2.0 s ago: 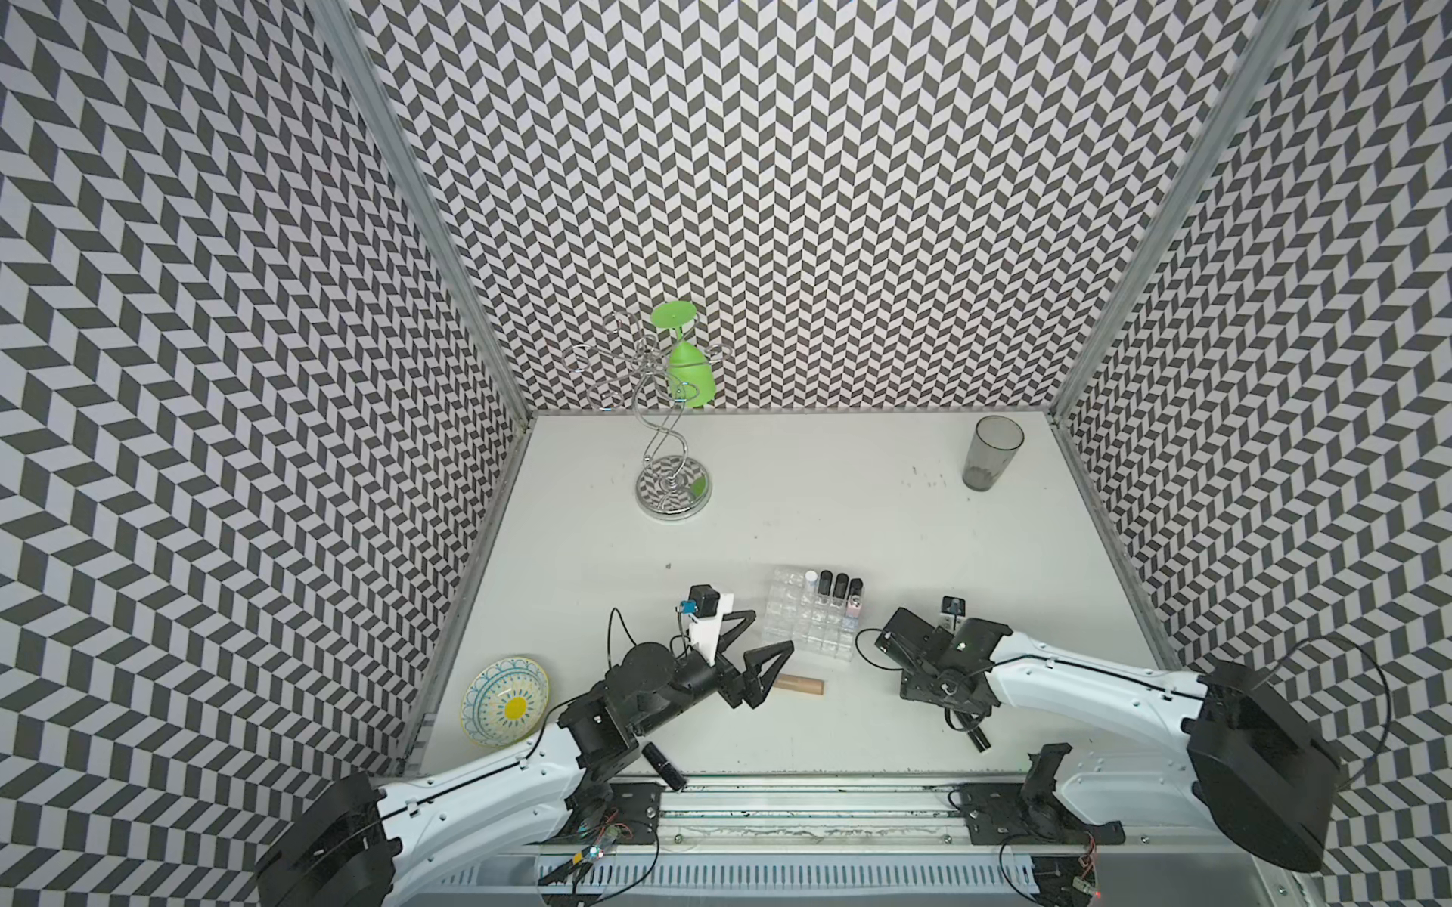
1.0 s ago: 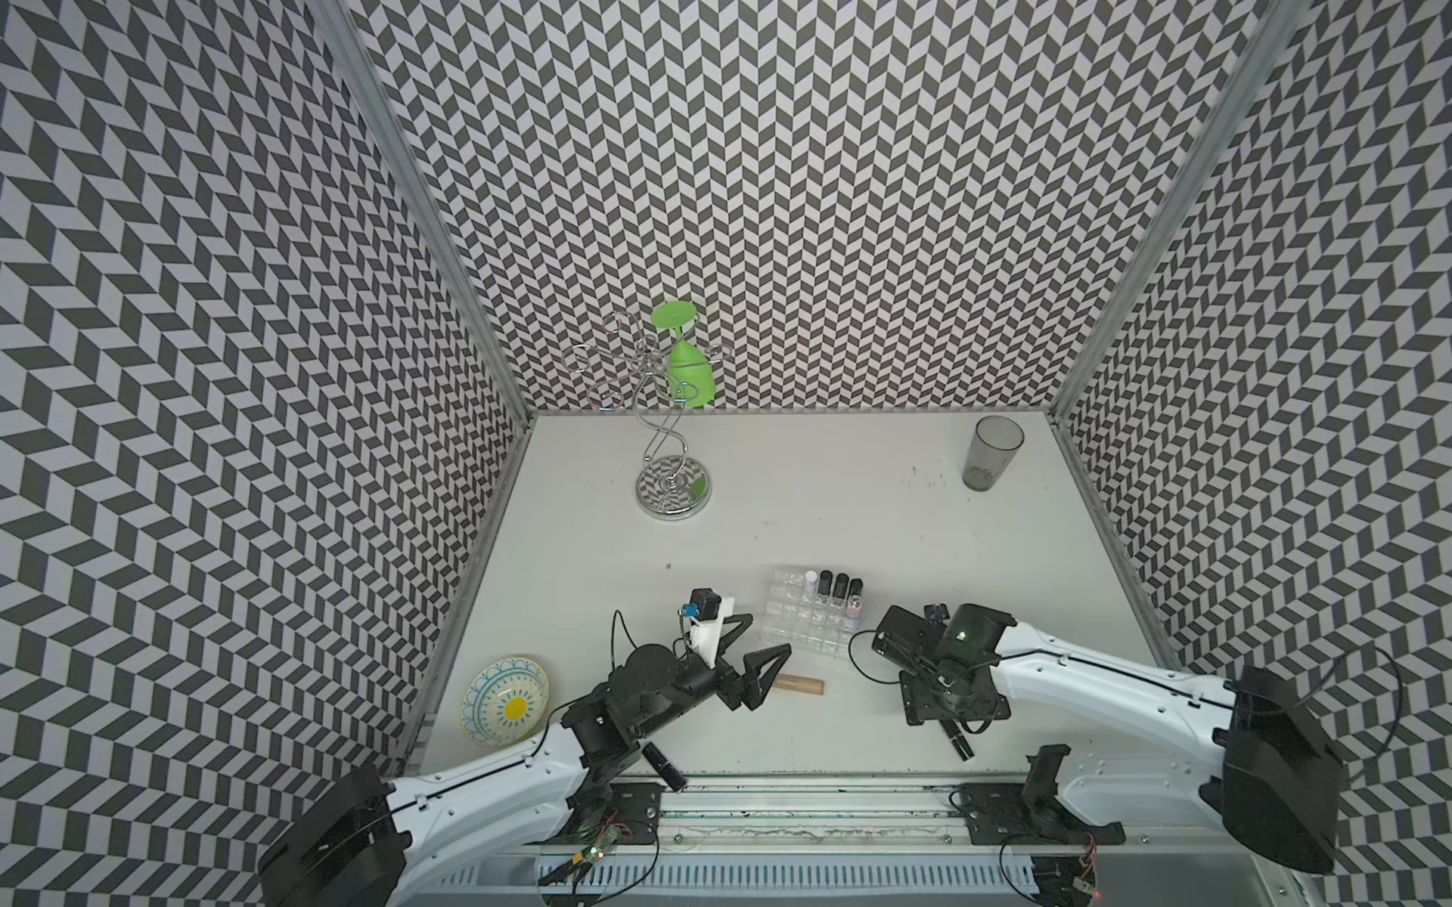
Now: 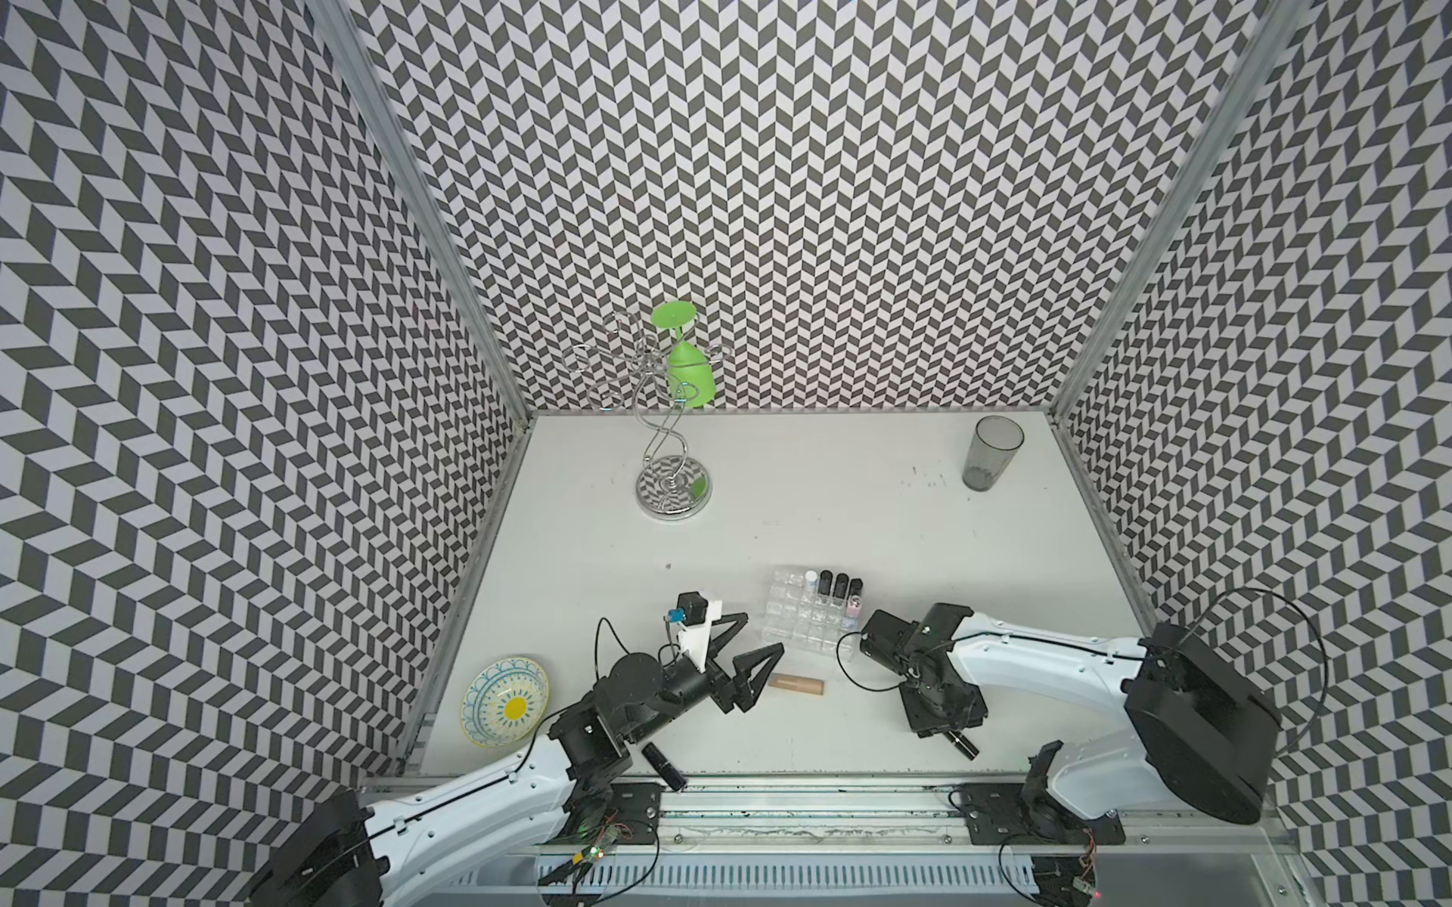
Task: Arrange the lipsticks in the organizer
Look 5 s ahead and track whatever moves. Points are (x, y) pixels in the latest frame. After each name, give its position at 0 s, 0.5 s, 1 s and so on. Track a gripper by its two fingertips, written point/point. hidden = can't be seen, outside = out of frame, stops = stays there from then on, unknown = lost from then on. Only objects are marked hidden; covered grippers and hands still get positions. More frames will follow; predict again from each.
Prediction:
black lipstick: (957, 737) hidden (837, 673) (823, 634) (826, 600) (827, 596) (826, 598) (828, 596) hidden (839, 594) (839, 594)
left gripper: (749, 614)/(785, 646) (747, 616)/(785, 645) (748, 617)/(786, 643) (743, 606)/(782, 625) (747, 598)/(784, 616) (752, 599)/(788, 618) (755, 601)/(792, 621) (755, 601)/(792, 619) (759, 598)/(795, 617) (753, 637)/(787, 653) (753, 666)/(783, 682)
right gripper: (944, 732)/(960, 723) (902, 712)/(916, 713) (850, 684)/(862, 690) (818, 628)/(831, 629) (822, 593)/(835, 595) (824, 588)/(837, 591) (824, 590)/(838, 592) (826, 590)/(844, 592) (823, 588)/(859, 593) (825, 606)/(860, 601) (829, 671)/(859, 653)

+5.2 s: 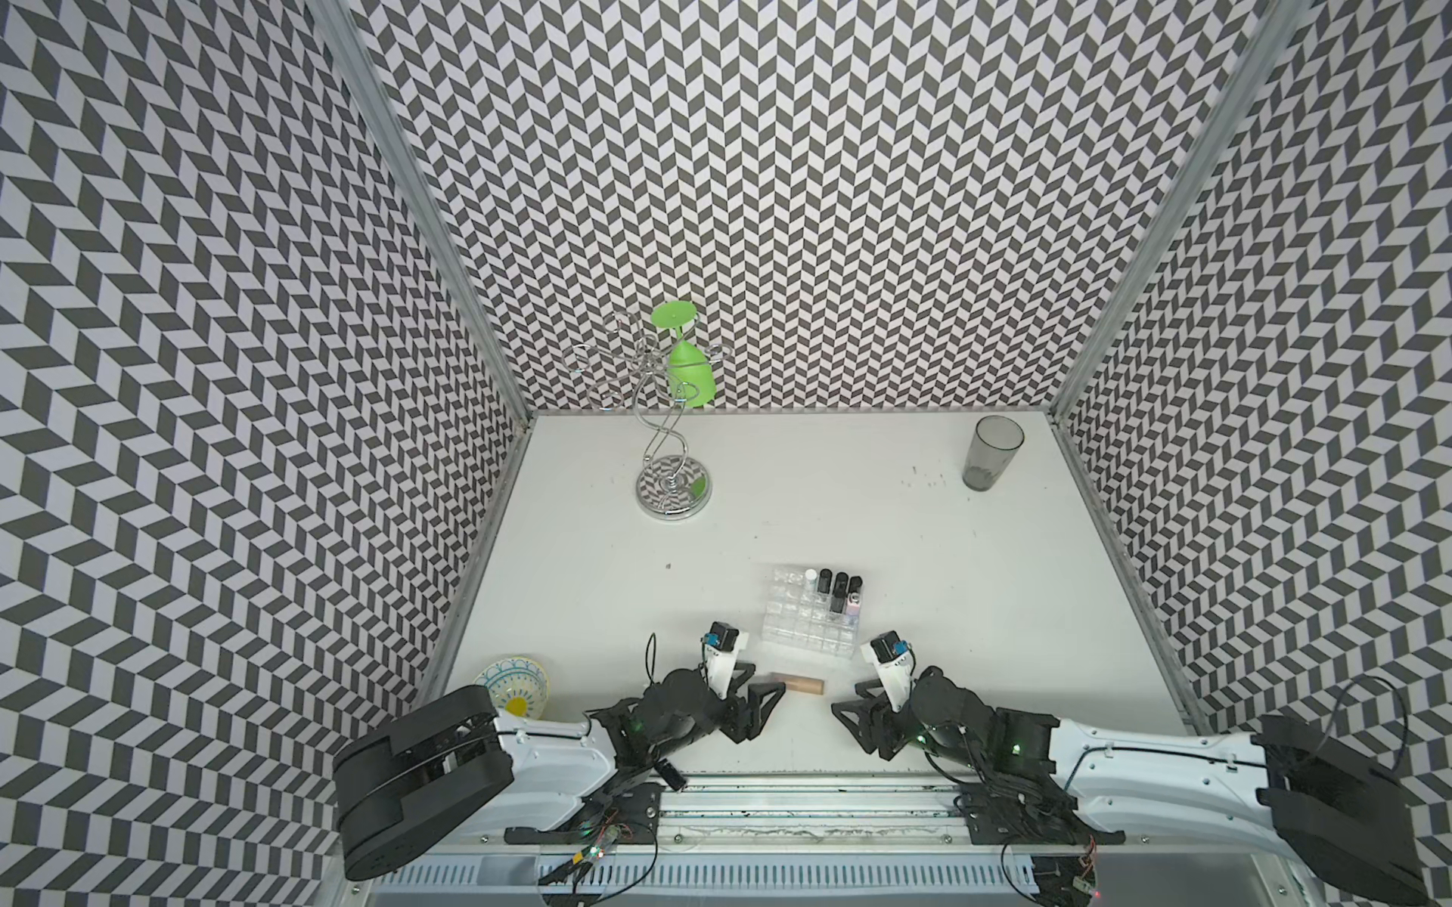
tan lipstick: (796, 683) (796, 683) (805, 686) (805, 694) (810, 696) hidden (819, 730) (819, 732) (801, 736) hidden hidden
left gripper: (755, 667)/(785, 685) (766, 674)/(792, 694) (780, 685)/(798, 701) (780, 669)/(803, 685) (819, 687)/(833, 696) (824, 714)/(842, 721) (814, 723)/(842, 728) (812, 732)/(833, 737) (796, 734)/(815, 740) (793, 636)/(809, 641) (794, 585)/(810, 593)
right gripper: (830, 705)/(860, 685) (818, 709)/(846, 687) (813, 704)/(836, 683) (826, 698)/(851, 676) (876, 653)/(892, 635) (864, 662)/(887, 646) (864, 658)/(885, 644) (867, 658)/(887, 644) (870, 654)/(892, 639) (875, 648)/(897, 632) (878, 639)/(902, 623)

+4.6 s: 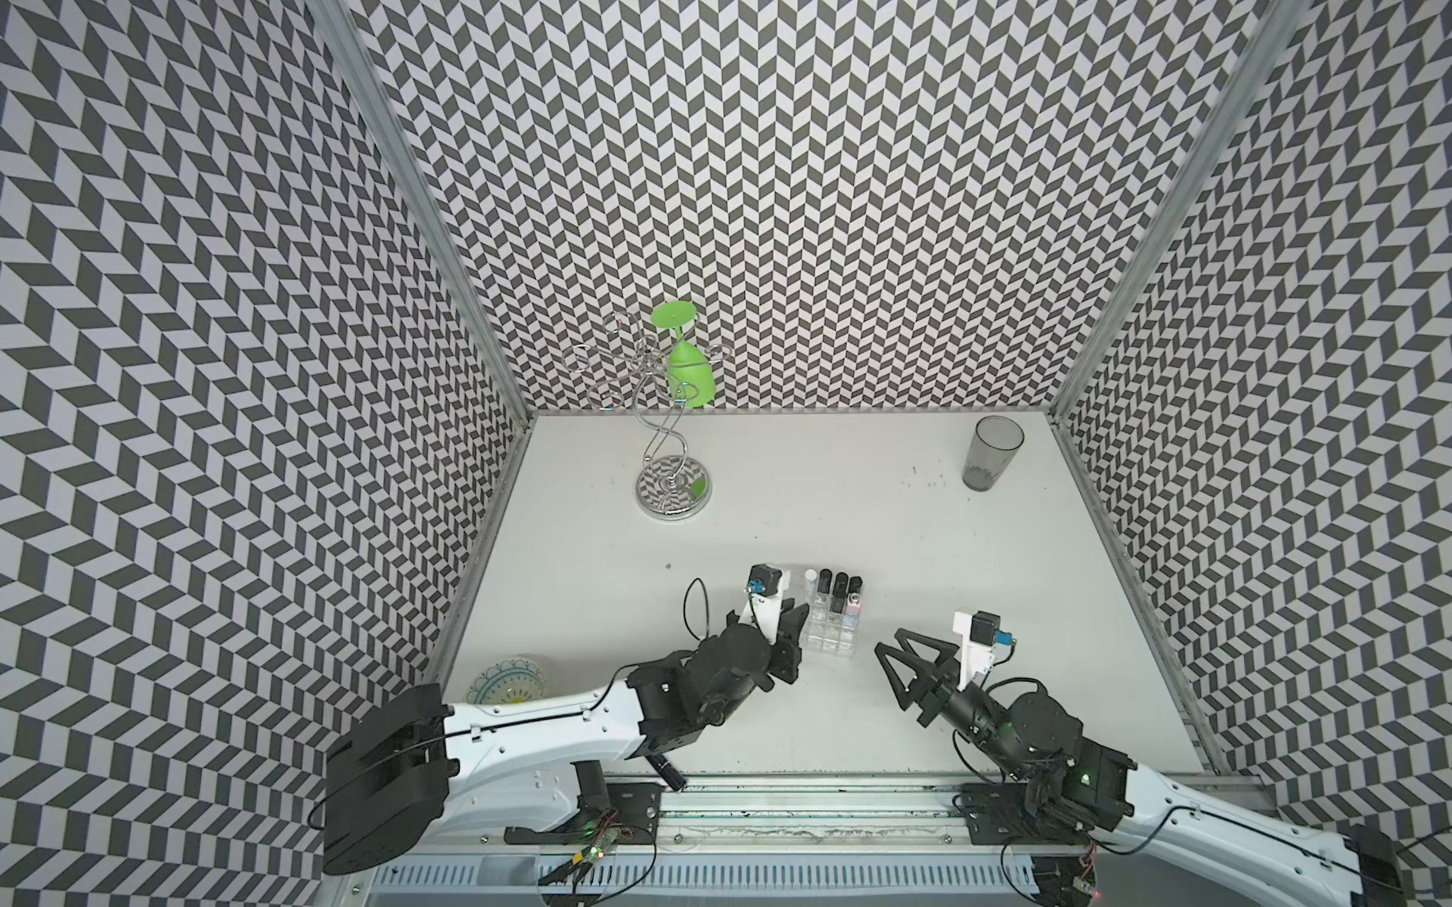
left gripper: (794, 603)/(810, 608) (794, 580)/(810, 590) (805, 578)/(819, 587) (822, 580)/(834, 587) (835, 570)/(847, 577) stops
right gripper: (876, 646)/(898, 630) (878, 637)/(903, 621) (871, 630)/(898, 617) (884, 613)/(913, 601) (883, 614)/(910, 601) (883, 614)/(910, 601) (882, 614)/(909, 601) (879, 615)/(907, 602) stops

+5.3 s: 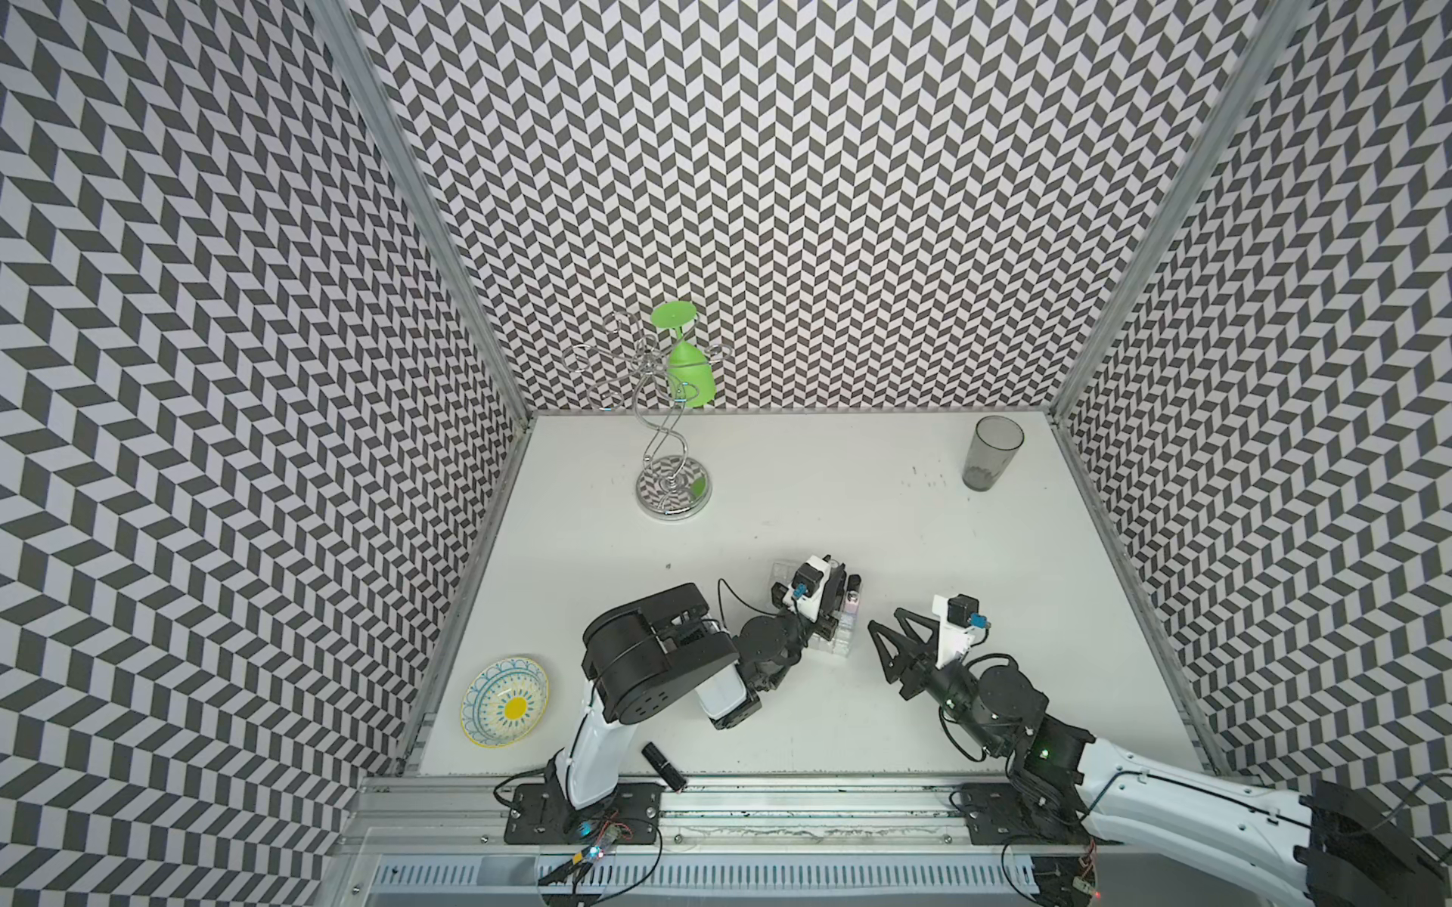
left gripper: (837, 562)/(849, 569) (837, 562)/(849, 569) (823, 561)/(847, 571) (801, 558)/(830, 568) (798, 567)/(817, 574) (812, 590)/(824, 594) (818, 595)/(827, 602) (817, 596)/(826, 601) (815, 596)/(826, 601) (813, 596)/(824, 601) (802, 590)/(814, 595)
right gripper: (869, 624)/(896, 610) (869, 622)/(896, 608) (869, 621)/(896, 608) (862, 618)/(891, 606) (840, 571)/(867, 557) (812, 567)/(833, 553) (816, 565)/(835, 551) (819, 565)/(837, 551) (815, 568)/(830, 558) (811, 573)/(822, 564) (802, 578)/(815, 567)

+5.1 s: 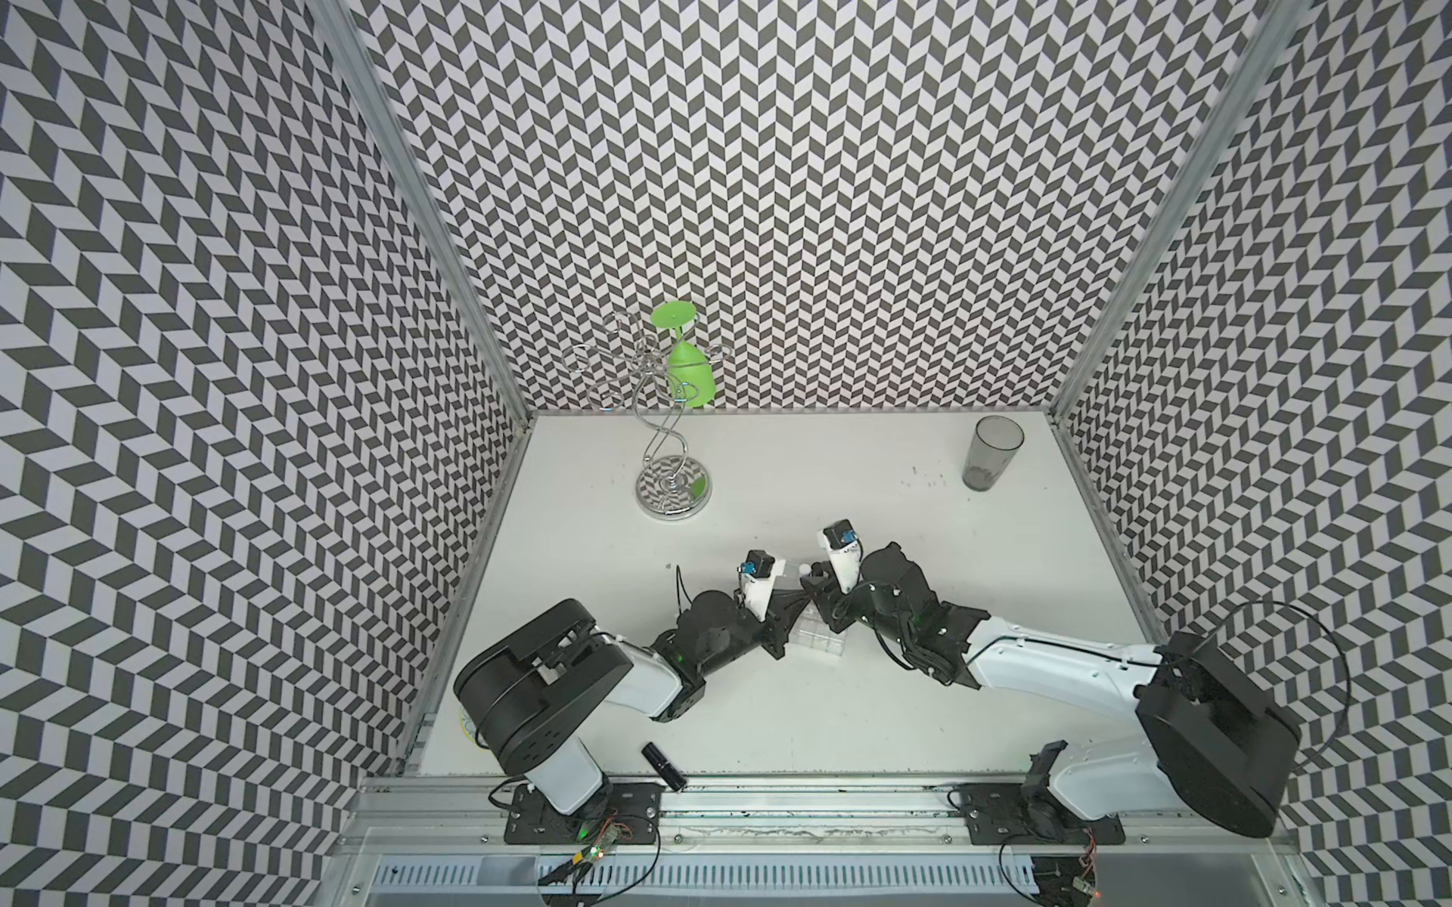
black lipstick: (665, 766) (665, 766) (665, 766) (664, 767) (659, 770) (688, 729) (734, 660) (761, 623) (771, 614) stops
left gripper: (801, 590)/(812, 594) (762, 626)/(771, 635) (727, 697)/(743, 707) (675, 740)/(702, 745) (651, 763)/(678, 758) (678, 723)/(695, 718) (726, 640)/(738, 646) (756, 596)/(763, 607) (769, 587)/(774, 599) stops
right gripper: (801, 578)/(814, 567) (789, 592)/(814, 571) (799, 629)/(820, 604) (802, 649)/(818, 619) (810, 650)/(824, 617) (817, 649)/(830, 615) (822, 646)/(836, 611) (813, 646)/(828, 614) (792, 649)/(805, 621) (769, 649)/(783, 624) (765, 637)/(776, 626)

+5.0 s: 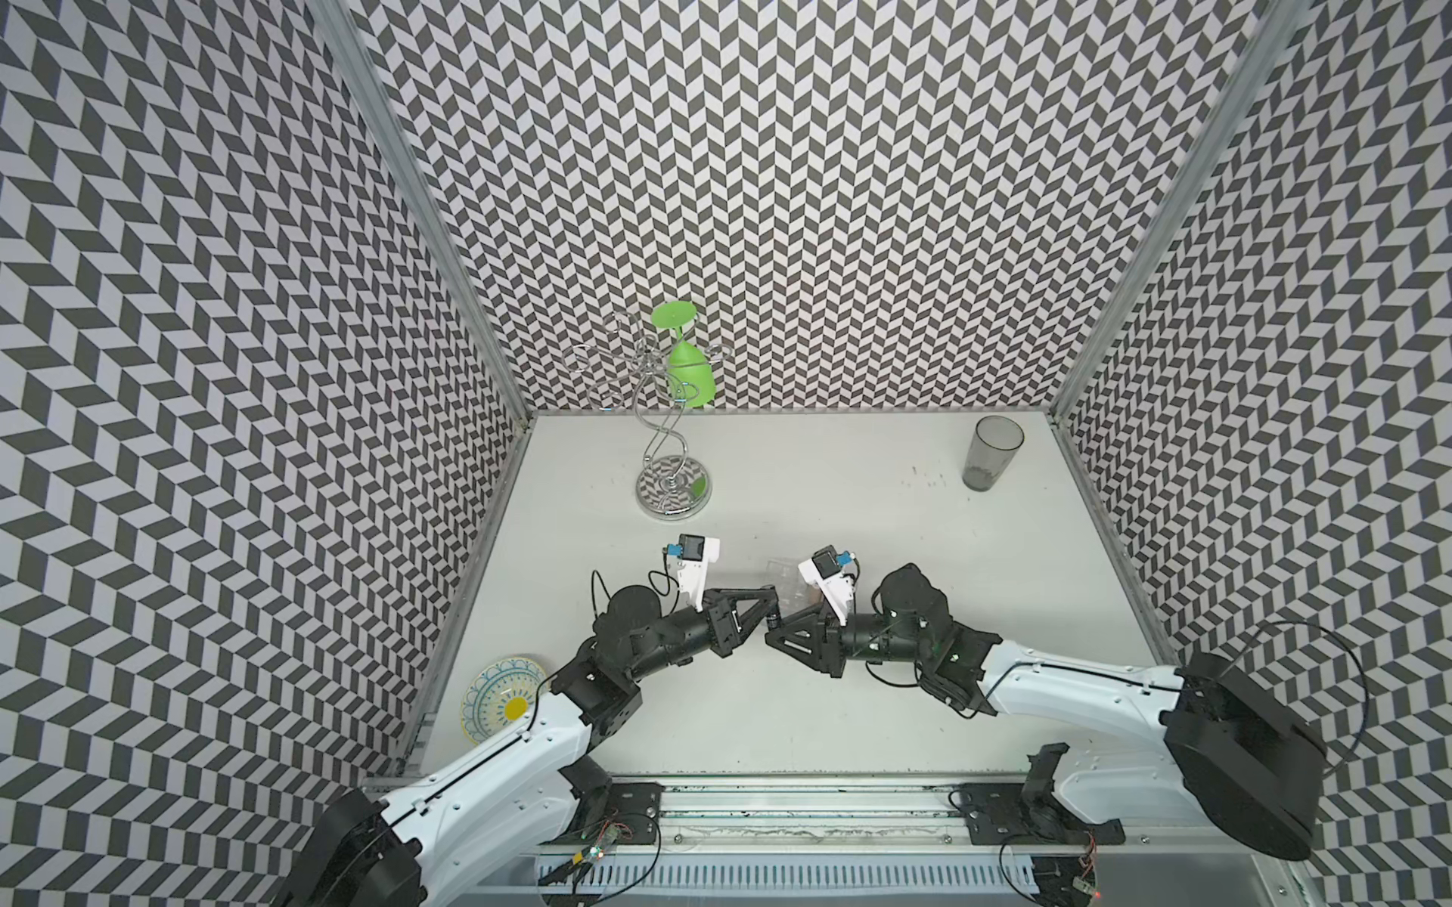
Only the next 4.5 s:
black lipstick: (774, 614) (786, 615) (798, 616) (810, 633) (816, 655) (817, 669) hidden hidden hidden (844, 599)
left gripper: (771, 587)/(776, 599) (777, 602)/(796, 624) (782, 617)/(816, 650) (782, 637)/(826, 669) (760, 644)/(805, 654) (763, 645)/(809, 650) (772, 657)/(819, 660) (775, 663)/(822, 668) (762, 659)/(814, 665) (742, 650)/(801, 653)
right gripper: (765, 637)/(776, 626) (780, 636)/(792, 626) (796, 635)/(807, 626) (809, 653)/(820, 643) (819, 679)/(831, 668) (826, 700)/(834, 689) (826, 707)/(833, 694) (826, 711)/(831, 696) (836, 693)/(839, 672) (854, 658)/(856, 628)

